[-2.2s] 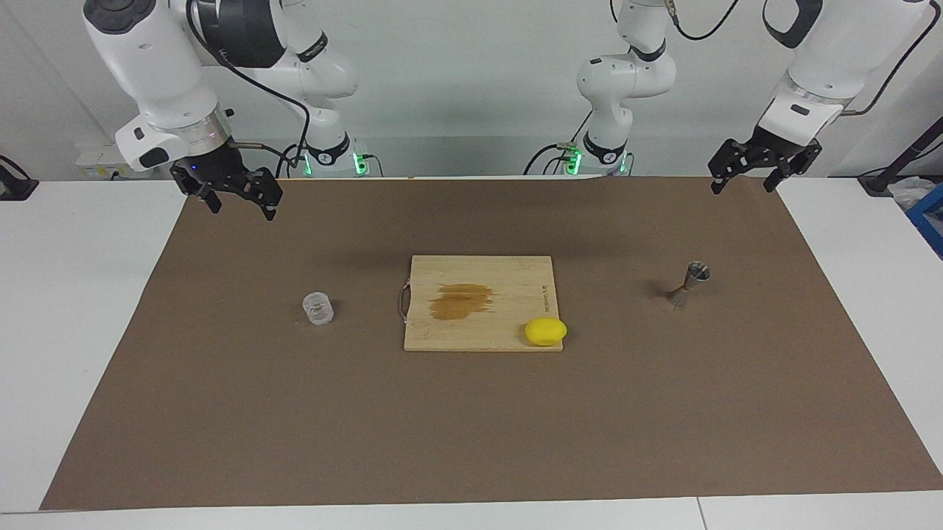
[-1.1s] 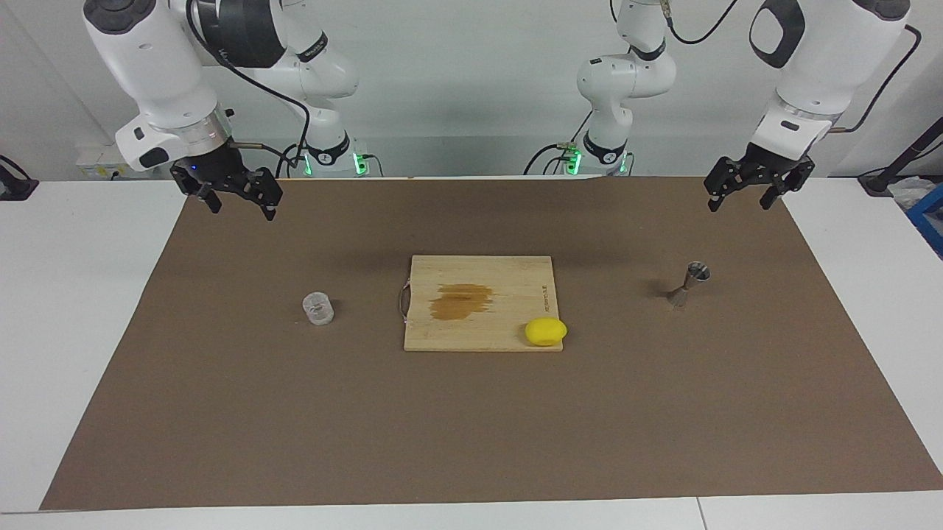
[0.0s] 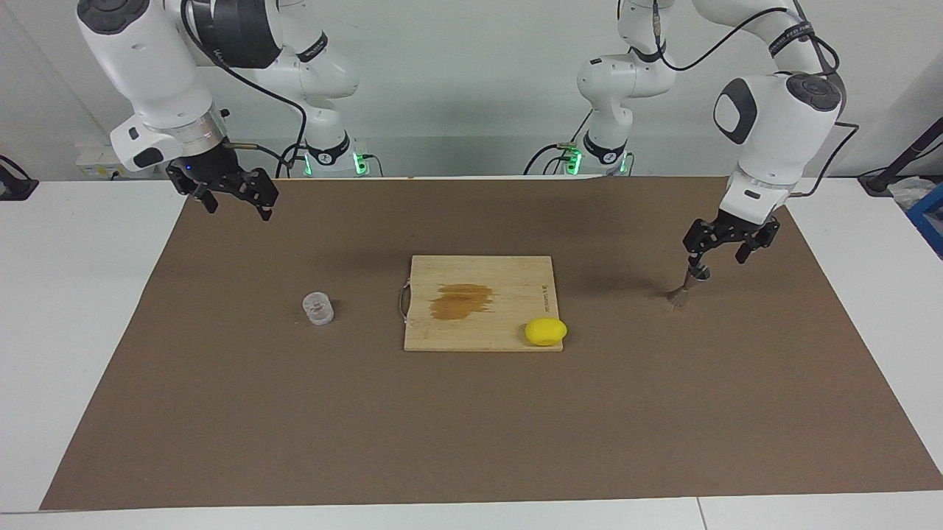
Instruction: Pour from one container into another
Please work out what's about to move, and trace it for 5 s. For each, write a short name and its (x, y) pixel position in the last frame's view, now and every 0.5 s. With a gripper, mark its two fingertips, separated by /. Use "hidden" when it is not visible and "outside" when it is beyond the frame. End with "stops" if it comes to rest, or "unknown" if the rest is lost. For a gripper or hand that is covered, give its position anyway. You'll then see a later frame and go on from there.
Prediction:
robot's left gripper: (694, 263)/(738, 260) (691, 264)/(735, 260) (679, 261)/(722, 259) (702, 264)/(744, 268) (717, 267)/(757, 281) (726, 252)/(759, 285) (719, 255)/(742, 292) (717, 242)/(735, 281) (692, 244)/(705, 281) (685, 247)/(698, 284) (687, 252)/(701, 289)
robot's right gripper: (216, 209)/(266, 216) (224, 210)/(275, 216) (224, 210)/(274, 218) (221, 211)/(272, 219) (225, 222)/(275, 229) (236, 219)/(286, 226) stops

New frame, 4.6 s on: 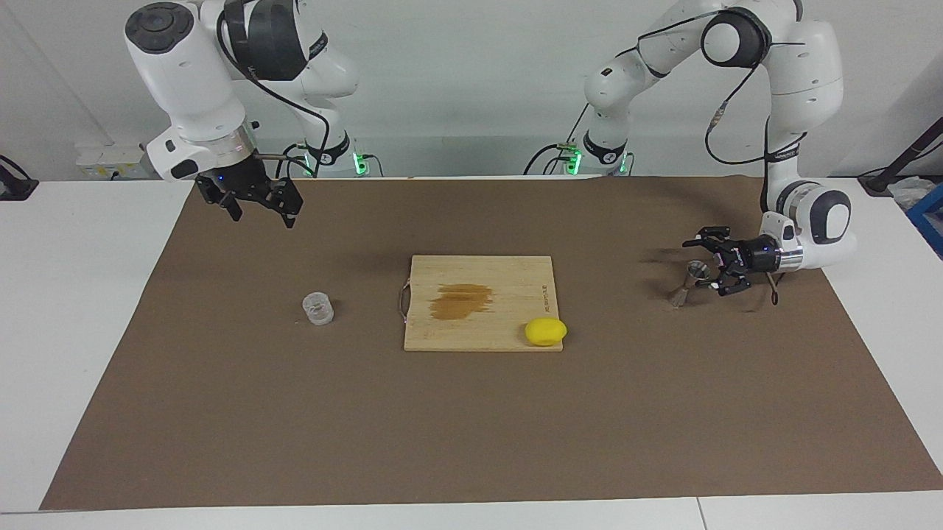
metal jigger: (688, 284) (688, 284) (688, 284) (688, 284) (688, 284) (688, 284) (688, 284) (688, 284) (684, 285) (681, 286) (656, 286)
robot's left gripper: (685, 247)/(698, 283) (688, 253)/(703, 290) (689, 257)/(707, 293) (688, 258)/(707, 292) (689, 256)/(707, 290) (689, 260)/(703, 287) (693, 261)/(708, 287) (694, 265)/(705, 284) (694, 265)/(705, 284) (689, 265)/(699, 284) (666, 266)/(673, 285)

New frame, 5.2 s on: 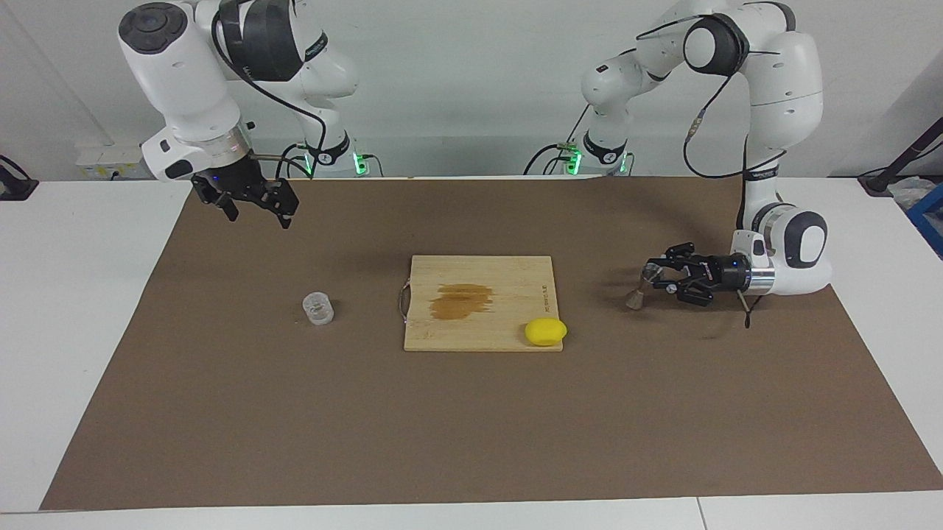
metal jigger: (642, 286) (604, 272) (553, 266) (502, 266) (463, 271) (466, 283) stops
robot's left gripper: (648, 264)/(654, 283) (613, 249)/(617, 269) (560, 245)/(563, 265) (503, 245)/(506, 265) (463, 249)/(468, 268) (463, 259)/(468, 276) (461, 260)/(467, 277) (465, 255)/(475, 284) (478, 261)/(492, 292) (513, 264)/(529, 294) (559, 257)/(573, 286)
robot's right gripper: (237, 217)/(286, 224) (237, 217)/(286, 224) (237, 217)/(286, 224) (237, 217)/(286, 224) (237, 217)/(286, 224) (237, 217)/(286, 224) (237, 217)/(286, 224) (236, 219)/(285, 226) (249, 216)/(284, 234) (257, 233)/(267, 263) (262, 259)/(263, 294)

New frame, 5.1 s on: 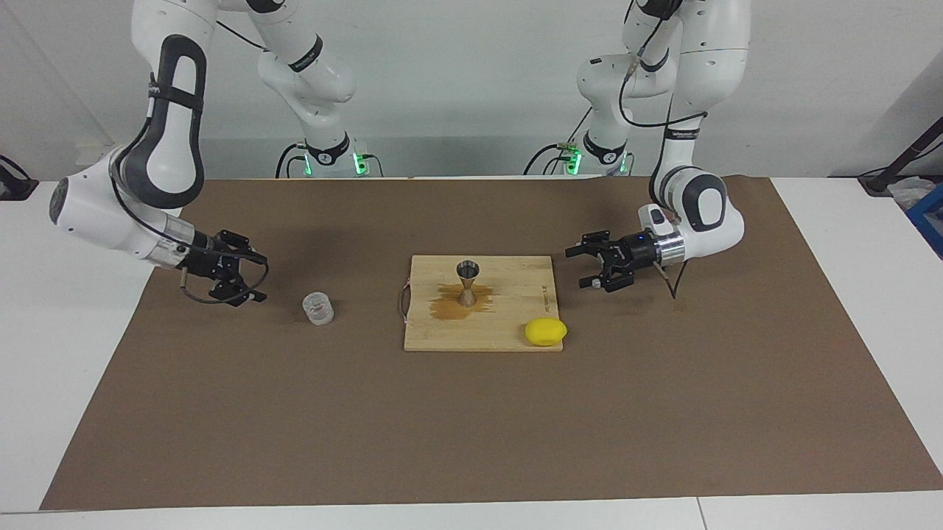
small clear cup: (318, 308) (318, 308) (318, 308) (321, 307) (333, 305) (357, 299) (404, 287) (436, 275) (446, 269) stops
robot's left gripper: (567, 256)/(580, 284) (623, 246)/(632, 272) (681, 237)/(682, 263) (708, 219)/(706, 248) (699, 193)/(704, 229) (677, 165)/(690, 203) (668, 147)/(694, 182) (652, 136)/(697, 157) (662, 137)/(709, 155) (672, 135)/(720, 152) (686, 136)/(736, 148)
robot's right gripper: (265, 263)/(265, 297) (290, 282)/(288, 316) (310, 291)/(308, 325) (318, 292)/(316, 325) (326, 301)/(324, 320) (365, 291)/(361, 311) (410, 282)/(409, 302) (436, 271)/(437, 291) (442, 265)/(449, 283) stops

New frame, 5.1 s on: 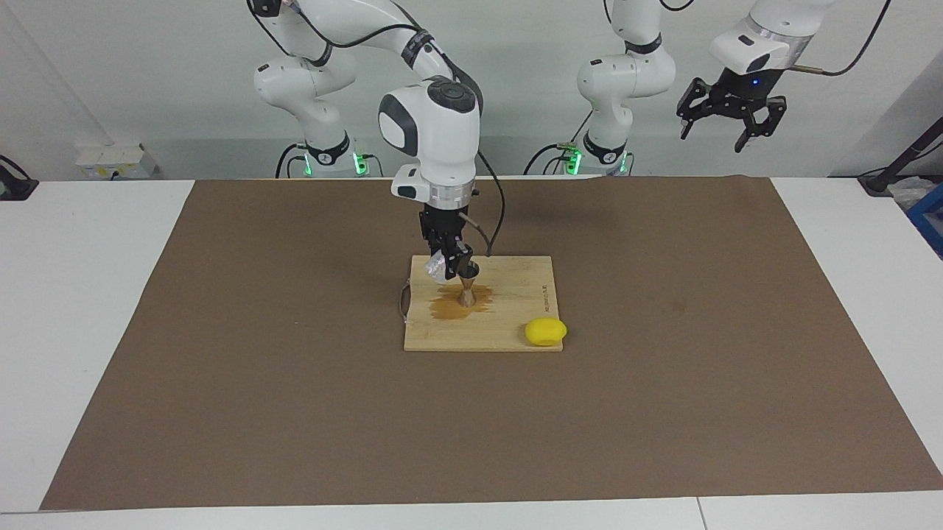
small clear cup: (439, 266) (441, 265) (441, 264) (444, 264) (446, 264) (447, 266) (448, 272) (447, 276) (426, 283) (376, 295) (328, 302)
robot's left gripper: (687, 136)/(737, 147) (697, 154)/(746, 164) (698, 188)/(748, 197) (696, 207)/(745, 214) stops
robot's right gripper: (437, 262)/(450, 276) (437, 261)/(452, 275) (437, 261)/(452, 275) (439, 262)/(454, 275) (442, 262)/(457, 275) (445, 264)/(460, 277) (449, 268)/(461, 282) (446, 270)/(454, 286) (427, 279)/(431, 298) (372, 294)/(372, 313) (333, 296)/(331, 314)

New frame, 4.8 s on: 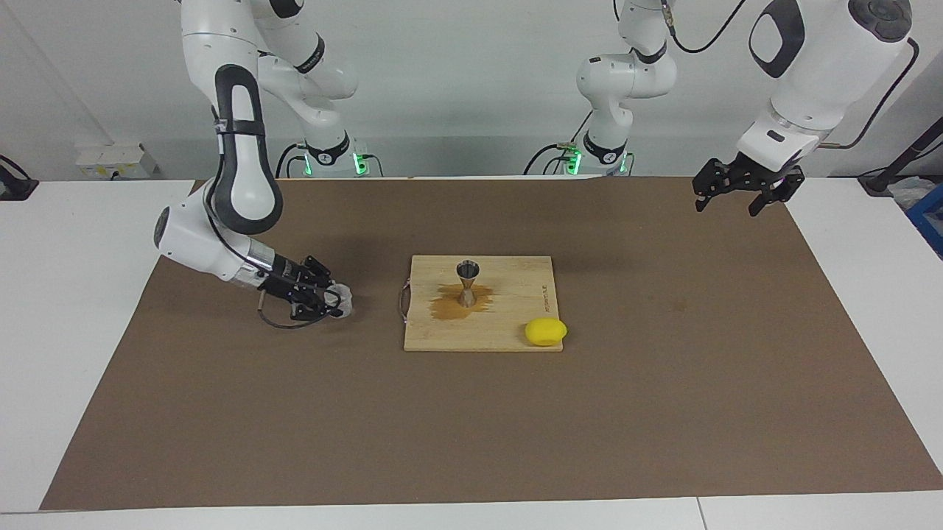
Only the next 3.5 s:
small clear cup: (339, 300) (322, 304) stops
robot's right gripper: (344, 294)/(342, 313) (325, 299)/(323, 318) (318, 290)/(312, 324) (325, 278)/(341, 304) (291, 283)/(329, 297) (256, 248)/(301, 258) (219, 217)/(269, 225) (224, 212)/(276, 214)

